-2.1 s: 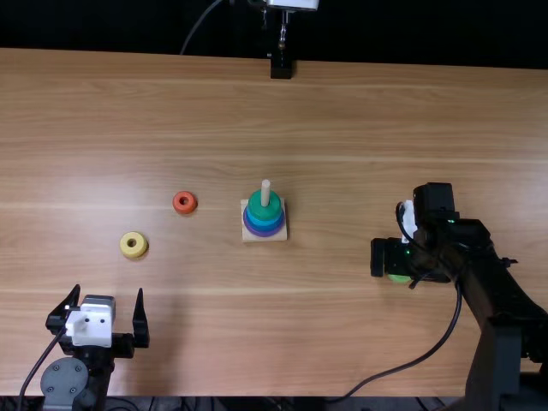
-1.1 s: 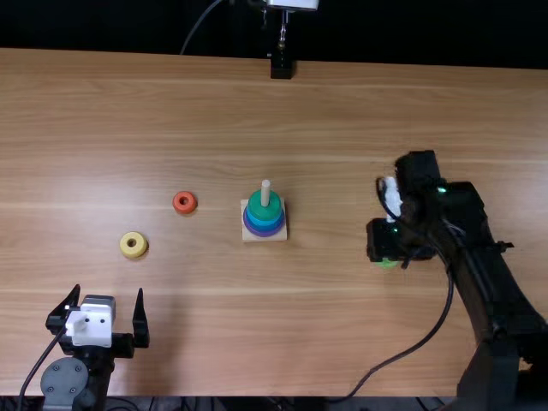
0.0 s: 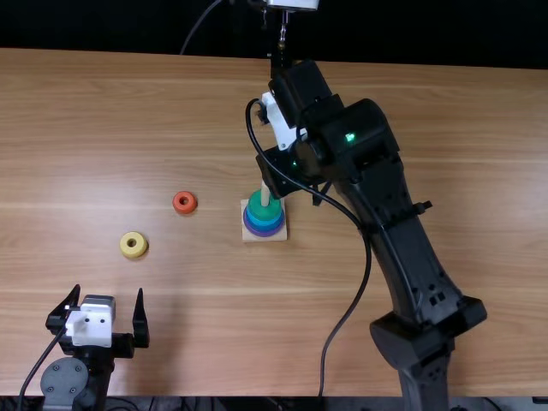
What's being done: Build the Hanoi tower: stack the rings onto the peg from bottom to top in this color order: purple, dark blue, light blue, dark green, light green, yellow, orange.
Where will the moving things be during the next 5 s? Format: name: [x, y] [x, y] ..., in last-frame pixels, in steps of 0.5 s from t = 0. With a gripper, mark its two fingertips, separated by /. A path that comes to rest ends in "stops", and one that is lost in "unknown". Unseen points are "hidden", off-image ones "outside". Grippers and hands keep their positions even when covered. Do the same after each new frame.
light green ring: hidden hidden hidden [267, 181] [266, 181] [265, 181] [265, 182] hidden [265, 201] stops
robot's right gripper: [261, 176]/[291, 162] [254, 178]/[283, 164] [248, 182]/[277, 167] [246, 182]/[275, 167] [244, 180]/[272, 165] [244, 180]/[272, 165] [244, 180]/[272, 166] [246, 187]/[274, 172] [242, 189]/[281, 169] [247, 182]/[295, 159] [372, 123]/[436, 115]

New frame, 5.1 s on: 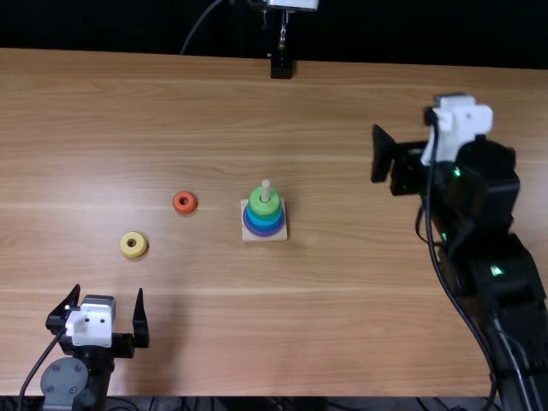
robot's left gripper: [84, 287]/[142, 291] [84, 287]/[142, 291] [84, 287]/[142, 291] [84, 287]/[142, 291] [84, 287]/[142, 291] [84, 287]/[142, 291] [84, 287]/[142, 291] [86, 287]/[144, 292] [82, 283]/[141, 287] [45, 266]/[113, 263] [50, 248]/[117, 241]
robot's right gripper: [384, 132]/[449, 127] [424, 223]/[489, 225] [416, 269]/[476, 273] [409, 277]/[466, 282] [402, 279]/[459, 281] [399, 283]/[456, 283] stops

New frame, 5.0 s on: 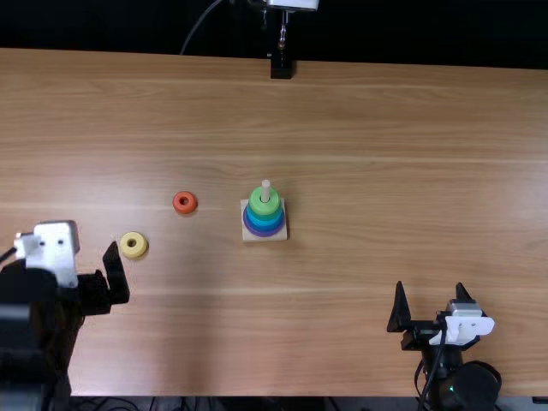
robot's left gripper: [50, 248]/[117, 241] [80, 246]/[138, 251] [115, 255]/[165, 260] [118, 230]/[167, 235] [106, 229]/[155, 239] [108, 235]/[156, 245] [107, 241]/[155, 250] [118, 244]/[144, 249] [108, 234]/[136, 239] [150, 191]/[179, 201] [211, 174]/[239, 185]

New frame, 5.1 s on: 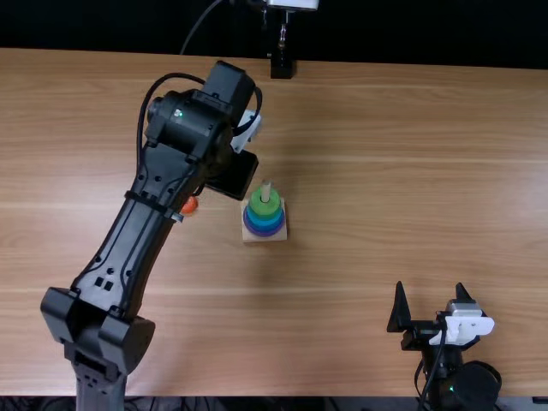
robot's left gripper: [215, 173]/[243, 184] [237, 174]/[265, 185] [247, 173]/[275, 184] [251, 177]/[279, 188] [252, 181]/[280, 191] [256, 180]/[299, 195] [220, 130]/[273, 143] [165, 149]/[220, 156] [150, 165]/[204, 172] [145, 185]/[196, 195] [156, 195]/[204, 205]

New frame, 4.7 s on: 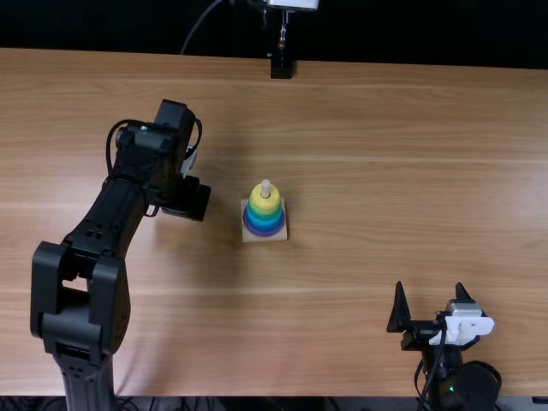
orange ring: hidden [185, 203] hidden [185, 203] hidden hidden [171, 180] [168, 165] hidden hidden hidden
robot's left gripper: [145, 203]/[194, 214] [159, 197]/[206, 206] [160, 204]/[207, 213] [163, 200]/[209, 209] [164, 199]/[209, 207] [165, 202]/[187, 205] [158, 180]/[182, 184] [183, 162]/[208, 167] [217, 165]/[243, 169] [240, 176]/[267, 181] [256, 173]/[283, 178]

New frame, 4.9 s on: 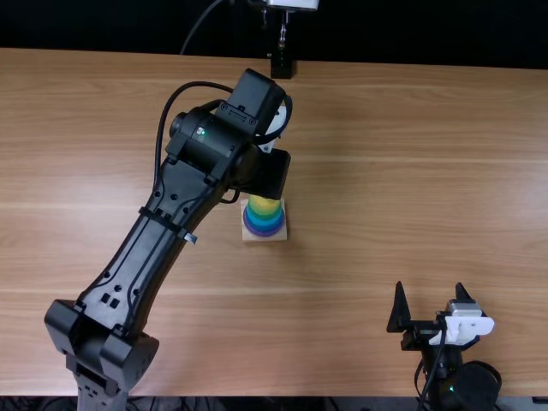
robot's left gripper: [256, 173]/[282, 179] [256, 173]/[282, 178] [255, 174]/[282, 179] [254, 183]/[279, 188] [241, 195]/[276, 201] [232, 192]/[279, 199] [183, 130]/[241, 134] [90, 183]/[153, 178] [84, 260]/[143, 256] [87, 272]/[145, 275] [91, 287]/[146, 288]

